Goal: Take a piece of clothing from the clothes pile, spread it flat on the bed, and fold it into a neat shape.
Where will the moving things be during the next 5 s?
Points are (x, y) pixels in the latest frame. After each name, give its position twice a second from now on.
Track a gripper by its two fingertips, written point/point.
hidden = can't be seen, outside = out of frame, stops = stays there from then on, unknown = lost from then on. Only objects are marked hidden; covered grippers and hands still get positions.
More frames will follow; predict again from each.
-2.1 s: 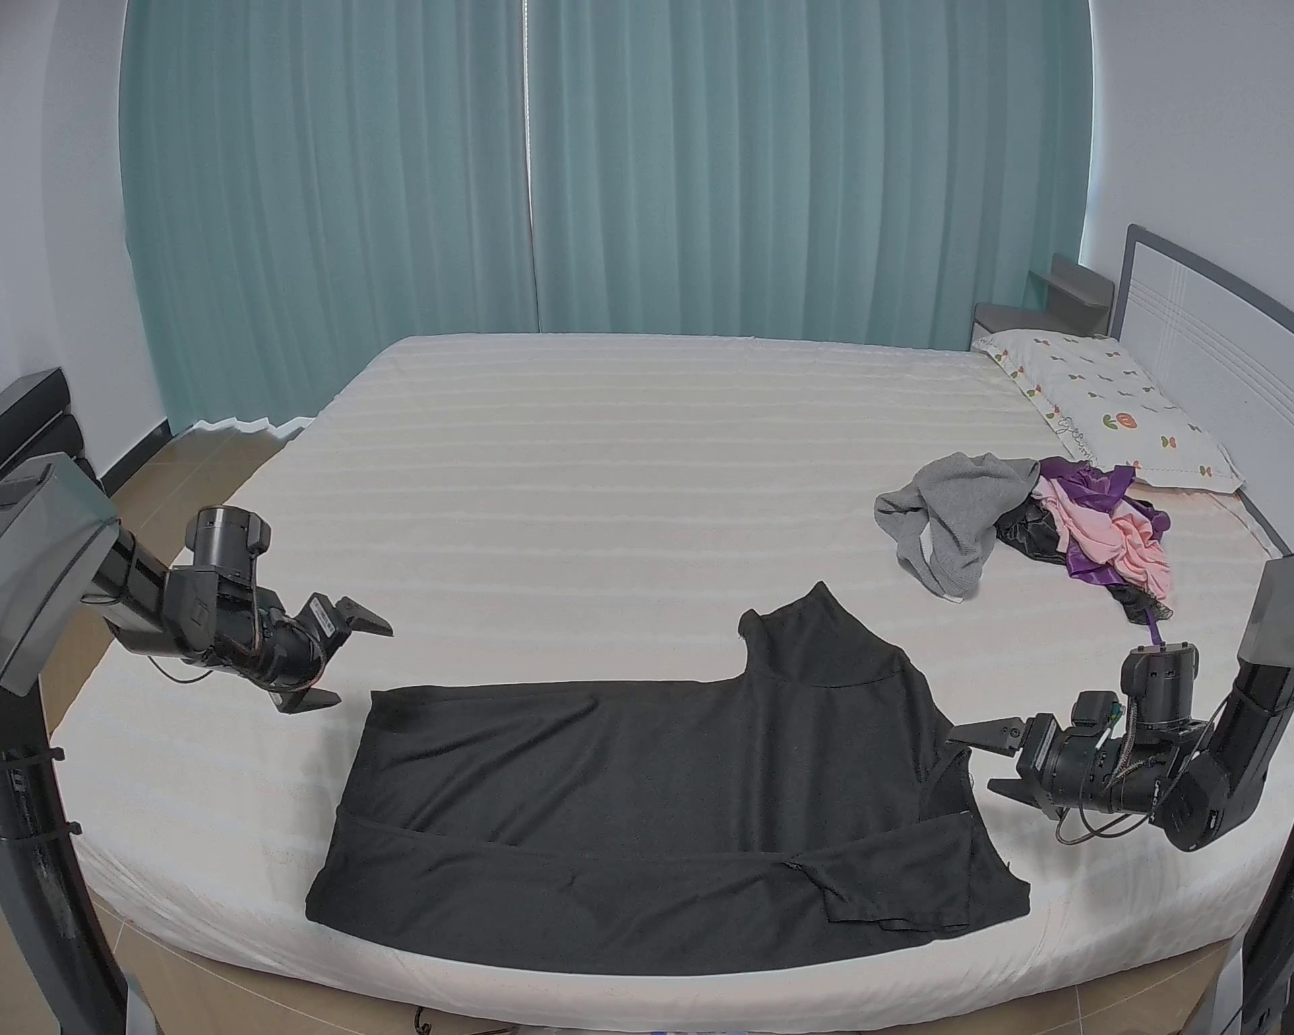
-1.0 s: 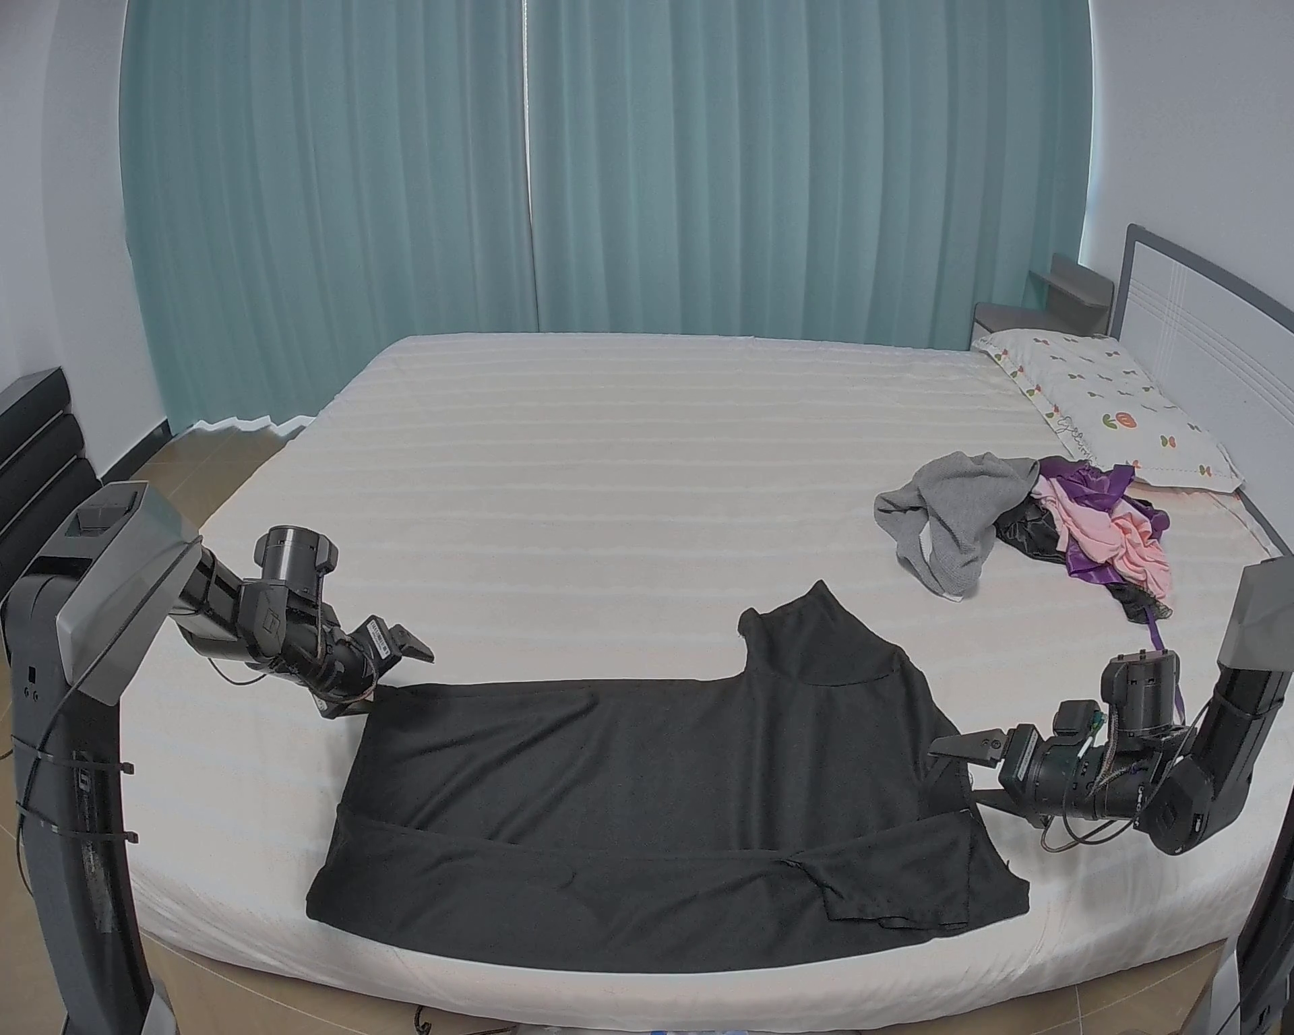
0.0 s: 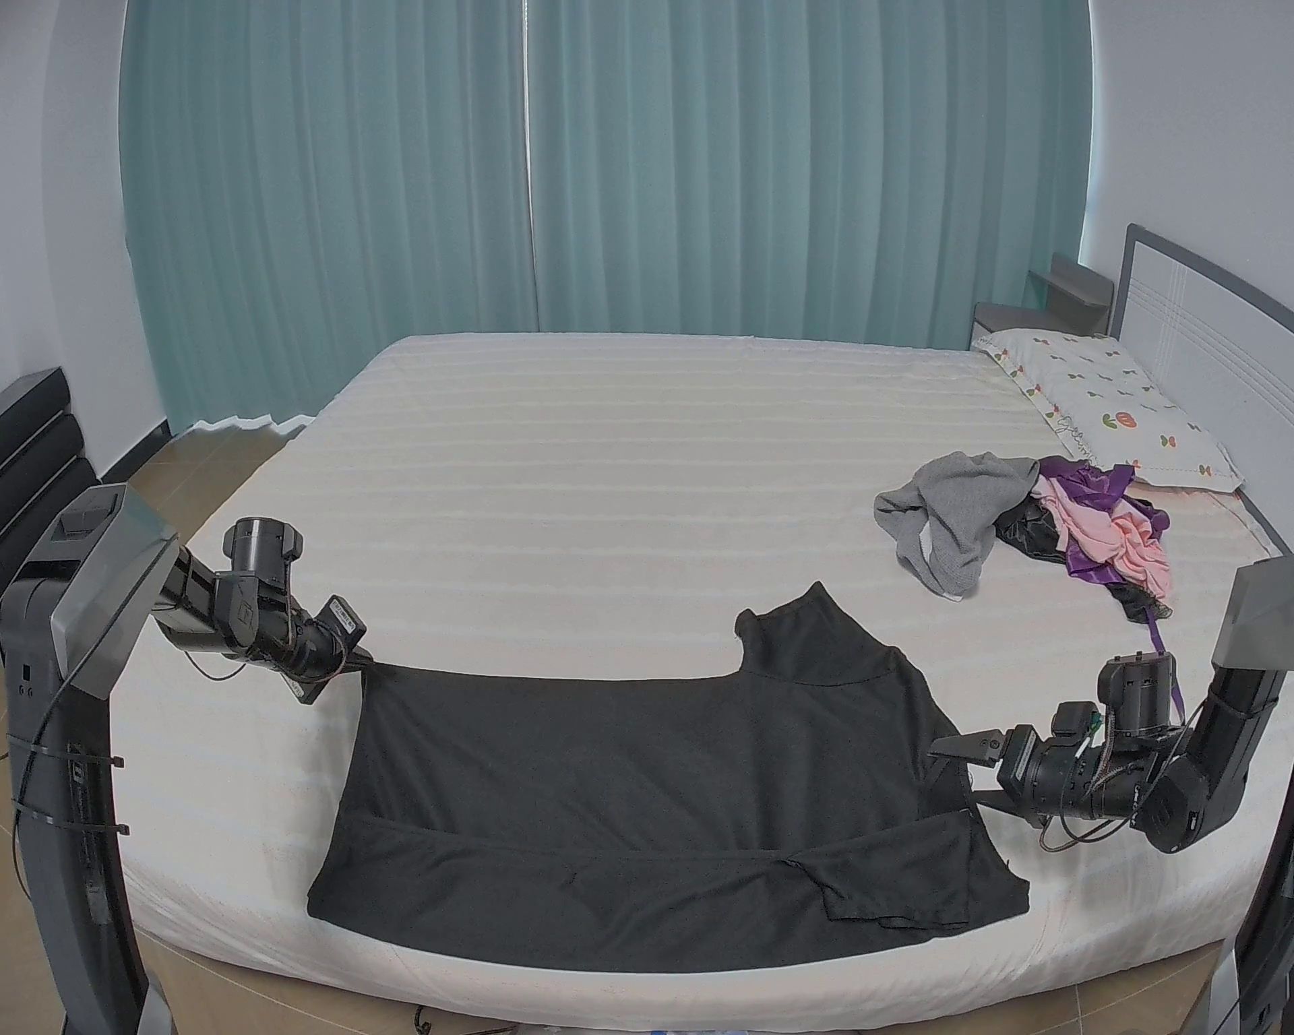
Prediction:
robot's left gripper: (366, 665)/(369, 662) (368, 661)/(370, 657) (367, 659)/(369, 655) (367, 659)/(369, 655) (367, 657)/(370, 654) (362, 643)/(365, 639) (359, 638)/(362, 634) (355, 648)/(357, 644) (353, 642)/(356, 638) (353, 661)/(355, 657) (346, 694)/(349, 690)
robot's right gripper: (934, 752)/(975, 797) (933, 709)/(979, 755) (879, 630)/(935, 674) (857, 619)/(915, 659) (892, 645)/(895, 647) (907, 601)/(910, 604) (909, 612)/(912, 615) (918, 614)/(921, 617) (918, 625)/(921, 628) (923, 641)/(926, 644) (941, 680)/(944, 683)

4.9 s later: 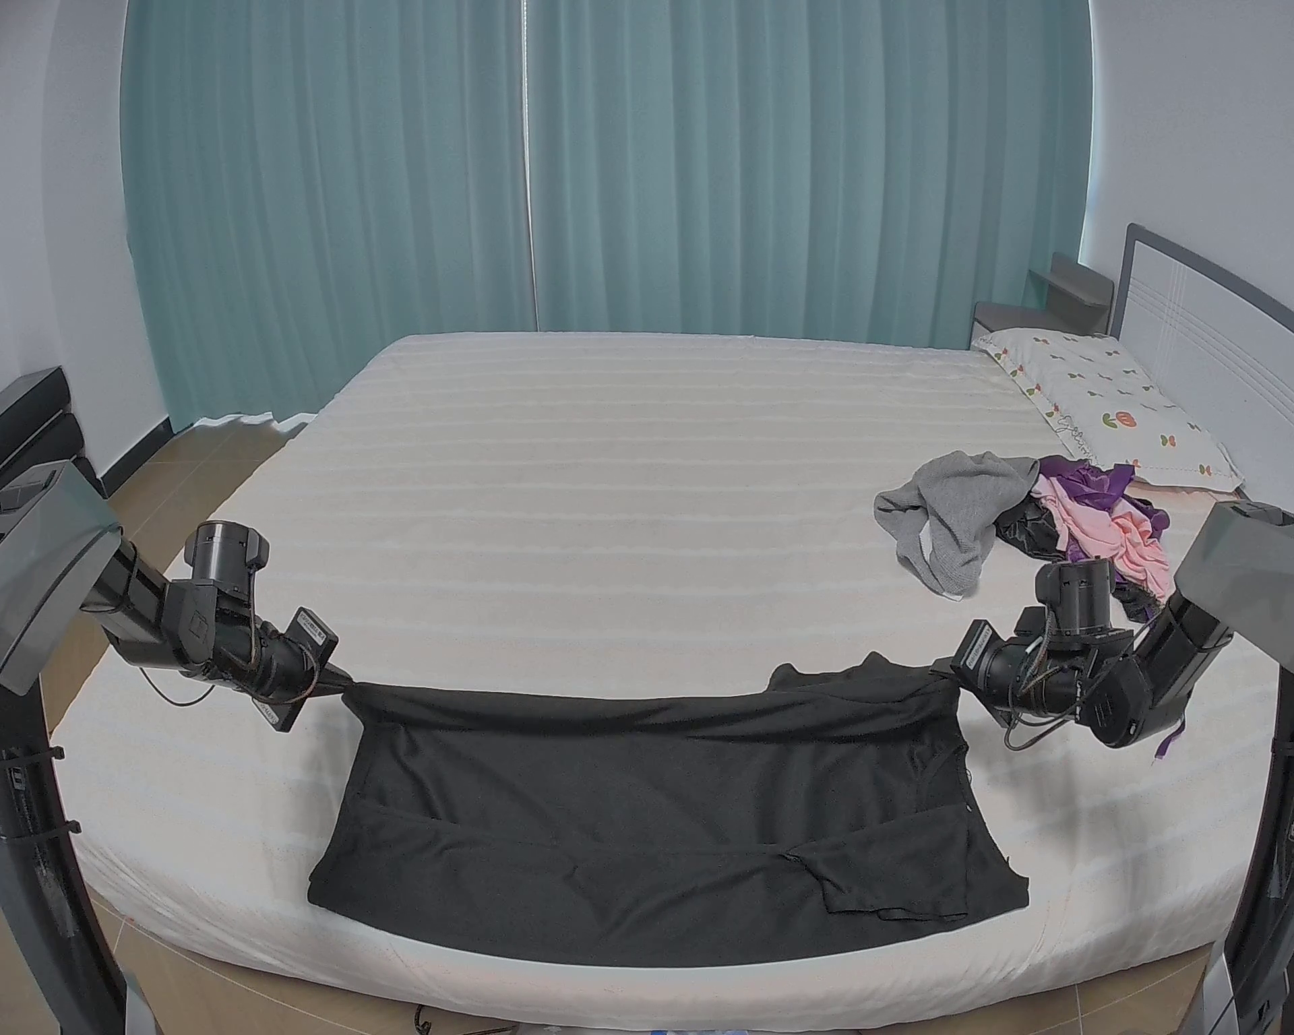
black T-shirt: (669, 815) (671, 834) (671, 846) stops
robot's left gripper: (347, 687)/(349, 683) (344, 742)/(346, 738) (324, 758)/(326, 755) (317, 747)/(320, 743) (316, 805)/(319, 802) (292, 804)/(348, 742) (327, 779)/(390, 724) (354, 745)/(357, 742) (347, 744)/(351, 740) (340, 753)/(359, 732) (321, 807)/(371, 740)
robot's right gripper: (936, 671)/(939, 674) (954, 720)/(956, 723) (974, 743)/(977, 745) (978, 746)/(980, 748) (977, 802)/(980, 803) (956, 748)/(1003, 785) (945, 732)/(991, 775) (937, 729)/(984, 770) (962, 746)/(964, 749) (969, 741)/(978, 749) (966, 725)/(1010, 773)

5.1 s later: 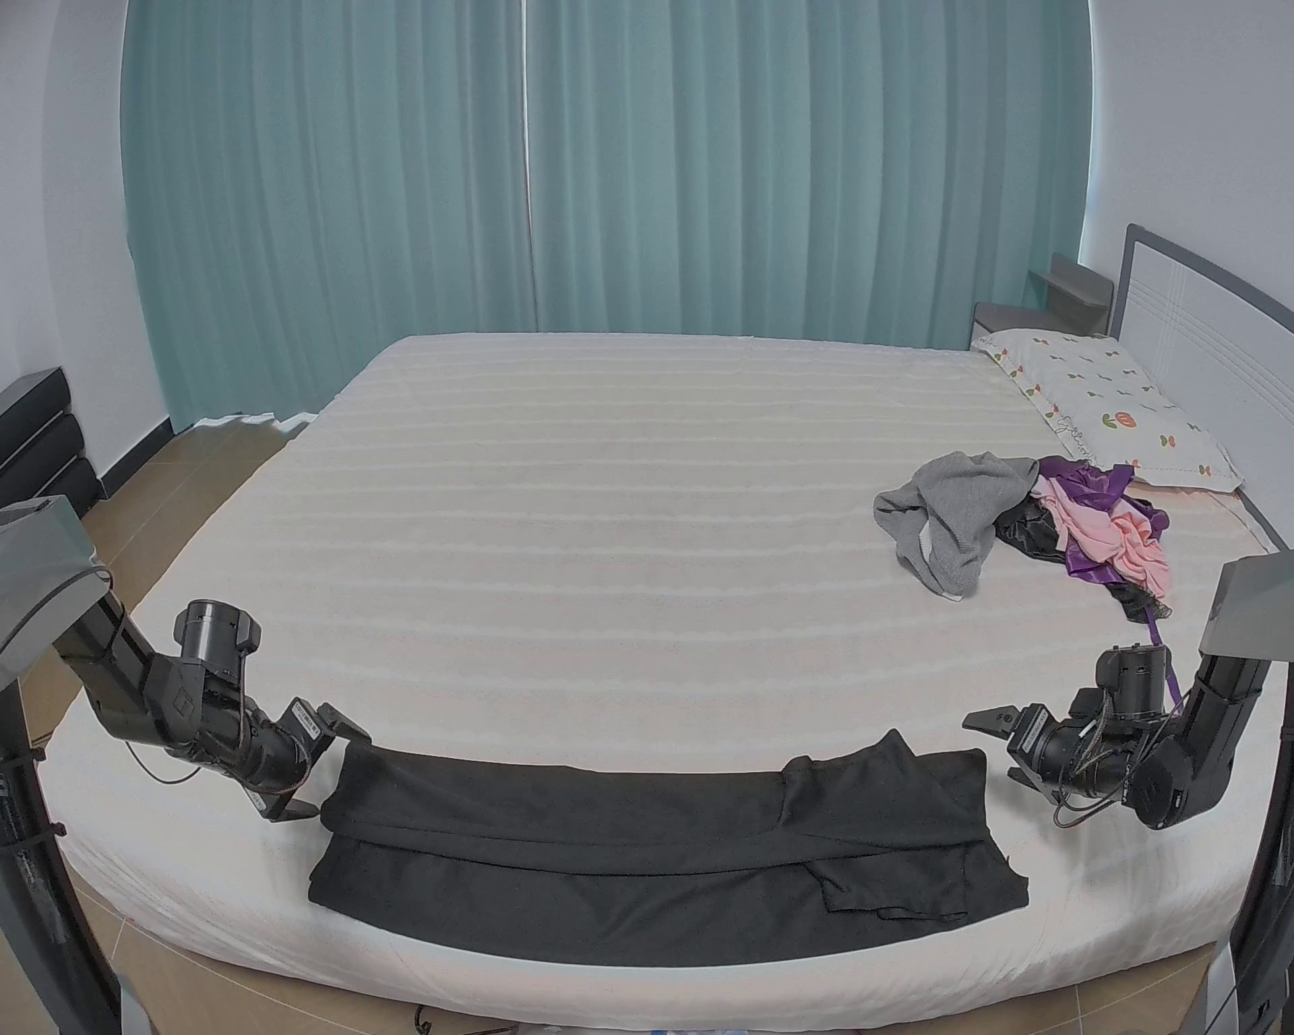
black T-shirt: (671, 853) (671, 853) (671, 853) (671, 853) (671, 853) (671, 853) (663, 833) (662, 814) (661, 796) (664, 809) (668, 829)
robot's left gripper: (319, 810)/(369, 743) (320, 831)/(372, 768) (344, 800)/(347, 796) (338, 775)/(341, 772) (339, 771)/(342, 767) (340, 770)/(342, 766) (332, 710)/(335, 705) (339, 648)/(341, 644) (333, 640)/(335, 636) (338, 666)/(340, 662) (335, 725)/(337, 721)
robot's right gripper: (968, 725)/(1012, 773) (967, 730)/(1010, 780) (970, 731)/(1015, 783) (934, 774)/(994, 823) (926, 797)/(991, 840) (950, 818)/(954, 821) (960, 710)/(964, 714) (946, 637)/(950, 641) (947, 632)/(951, 636) (947, 661)/(951, 665) (961, 750)/(965, 753)

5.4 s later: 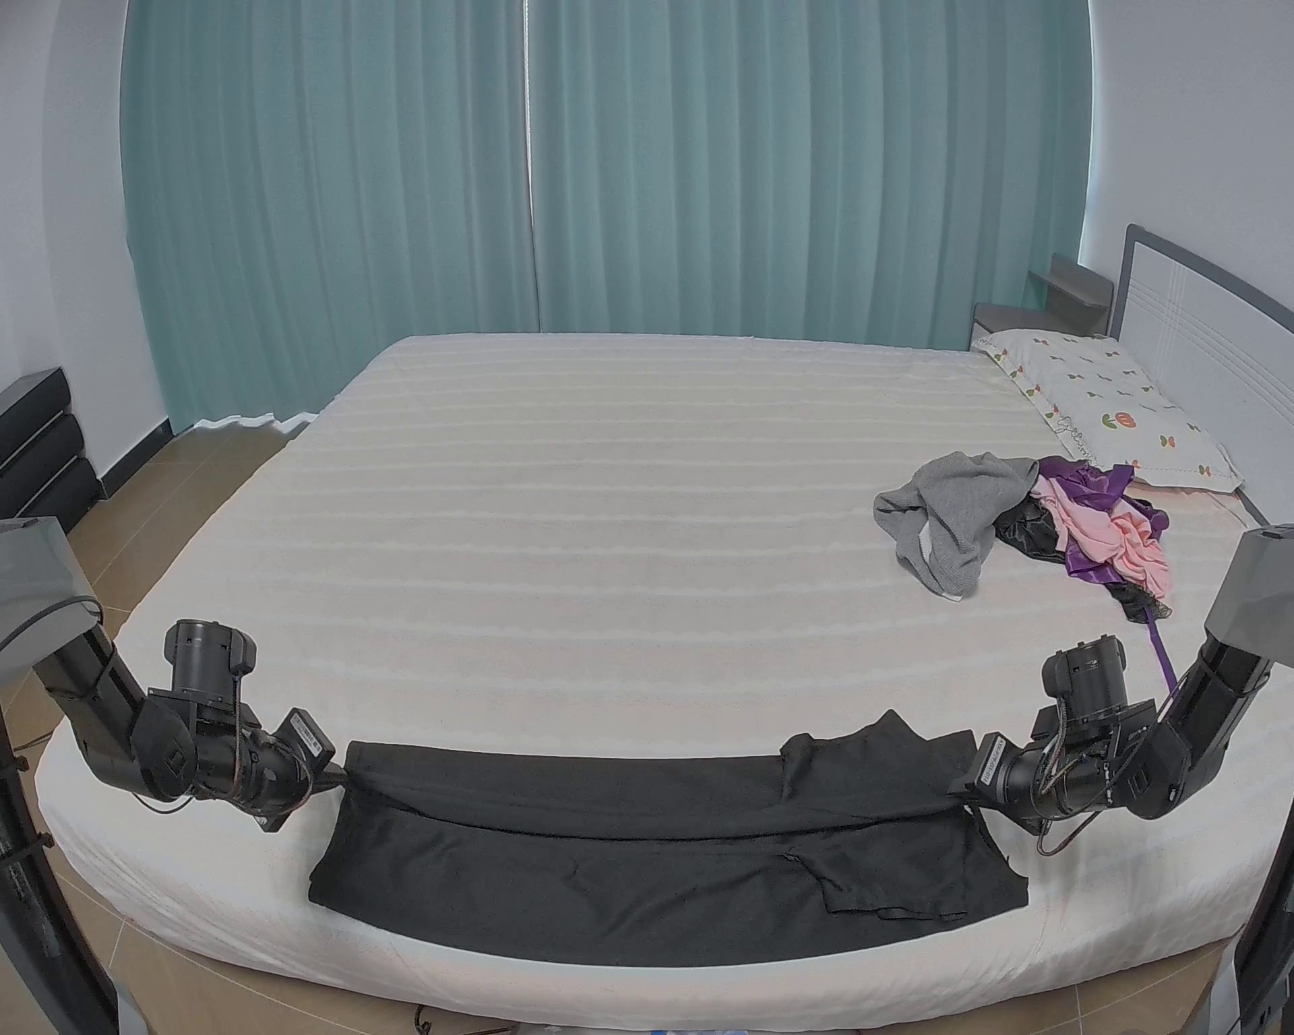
robot's left gripper: (339, 779)/(342, 774) (314, 801)/(365, 736) (326, 740)/(369, 671) (375, 747)/(416, 667) (358, 810)/(417, 749) (338, 761)/(389, 696) (346, 756)/(398, 697) (362, 731)/(365, 727) (356, 726)/(359, 723) (358, 729)/(361, 725) (341, 756)/(385, 693)
robot's right gripper: (956, 791)/(965, 797) (953, 723)/(1007, 774) (951, 710)/(998, 766) (944, 723)/(992, 779) (948, 727)/(995, 783) (946, 729)/(993, 785) (943, 730)/(991, 785) (937, 719)/(984, 774) (943, 719)/(974, 754) (970, 732)/(972, 735) (956, 704)/(991, 747)

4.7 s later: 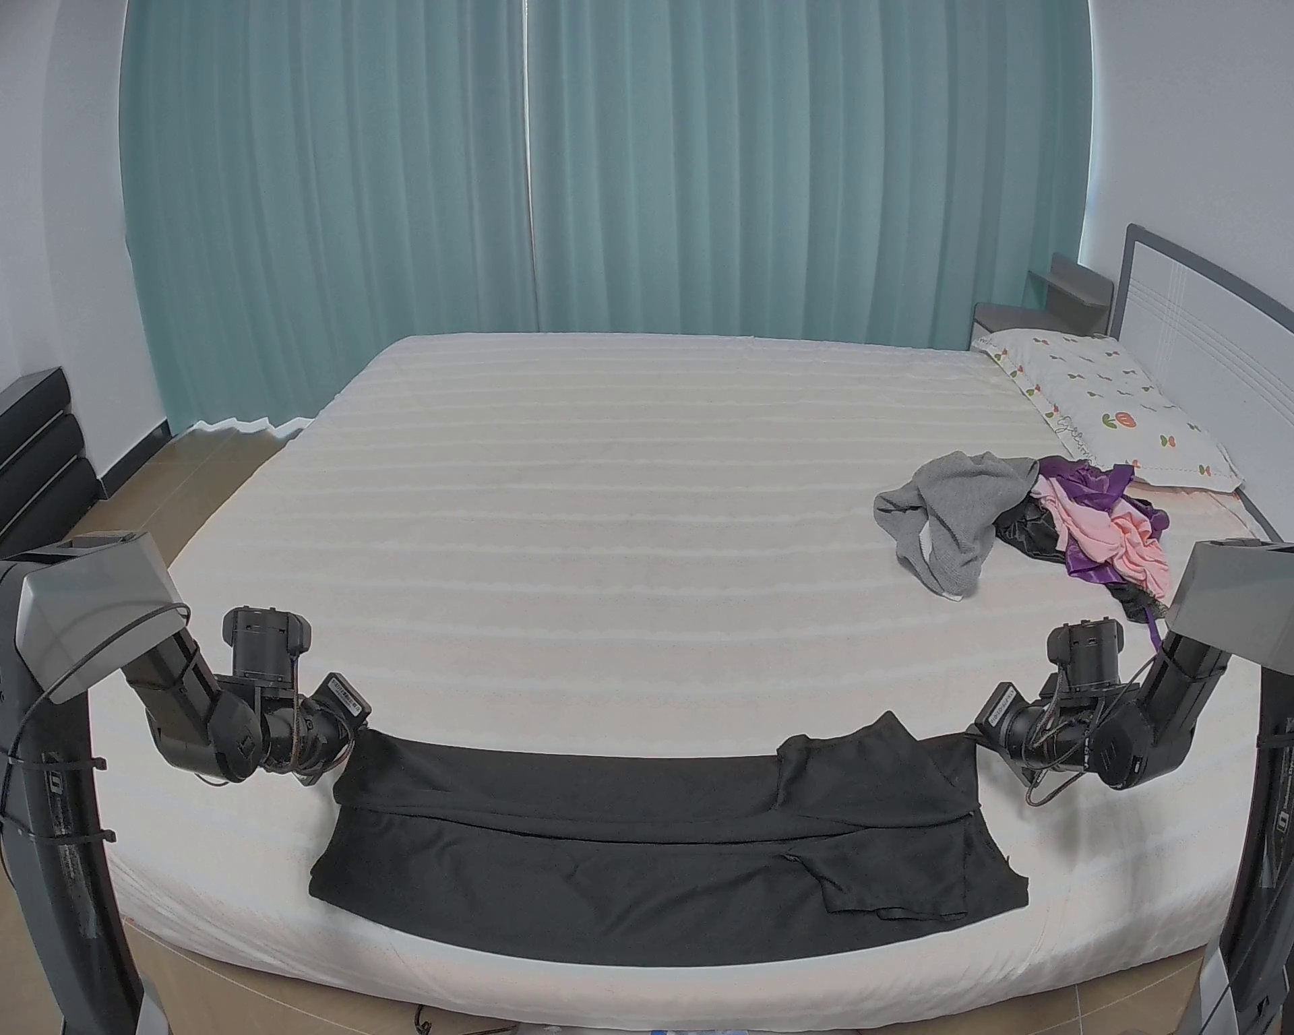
black T-shirt: (669, 845) (669, 845) (669, 835) (667, 784) stops
robot's left gripper: (357, 732)/(363, 724) (334, 759)/(375, 692) (312, 775)/(349, 700) (315, 795)/(352, 719) (318, 797)/(355, 722) (321, 795)/(358, 722) (322, 796)/(358, 723) (321, 797)/(358, 723) (322, 791)/(359, 718) (326, 803)/(375, 740) (316, 832)/(376, 781)
robot's right gripper: (970, 735)/(972, 738) (961, 690)/(1004, 748) (960, 709)/(1005, 767) (905, 781)/(954, 834) (863, 810)/(914, 866) (854, 793)/(902, 853) (867, 780)/(912, 843) (885, 797)/(913, 837) (921, 823)/(924, 826) (943, 763)/(983, 823) (971, 741)/(1005, 807)

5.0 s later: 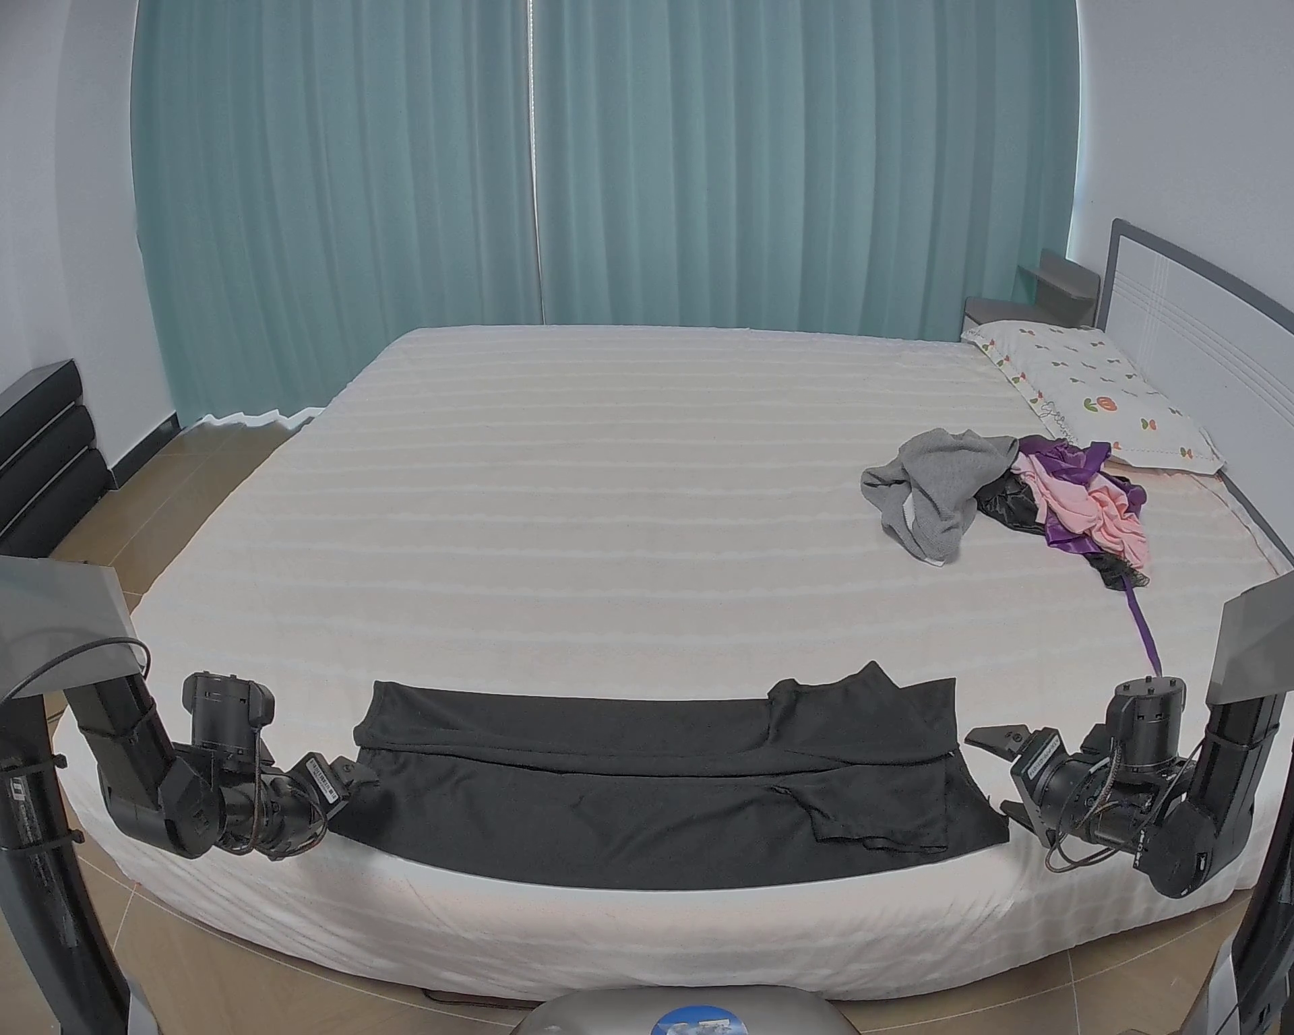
black T-shirt: (667, 780) (667, 782) (666, 782) (666, 783) (667, 783) (668, 784) (669, 790) (669, 805) (672, 844) stops
robot's left gripper: (316, 832)/(376, 781) (331, 839)/(334, 836) (321, 846)/(324, 844) (321, 845)/(325, 842) (321, 843)/(324, 840) (319, 846)/(325, 841) (289, 845)/(347, 792) (282, 810)/(329, 745) (301, 773)/(346, 706) (342, 738)/(392, 683) (348, 752)/(403, 705)
robot's right gripper: (971, 741)/(1005, 807) (983, 748)/(1022, 807) (990, 792)/(1037, 840) (975, 803)/(1015, 842) (1002, 831)/(1005, 834) (1010, 834)/(1014, 837) (1010, 775)/(1056, 822) (1029, 742)/(1069, 796) (1017, 745)/(1055, 801) (1006, 752)/(1045, 807) (1003, 754)/(1043, 809)

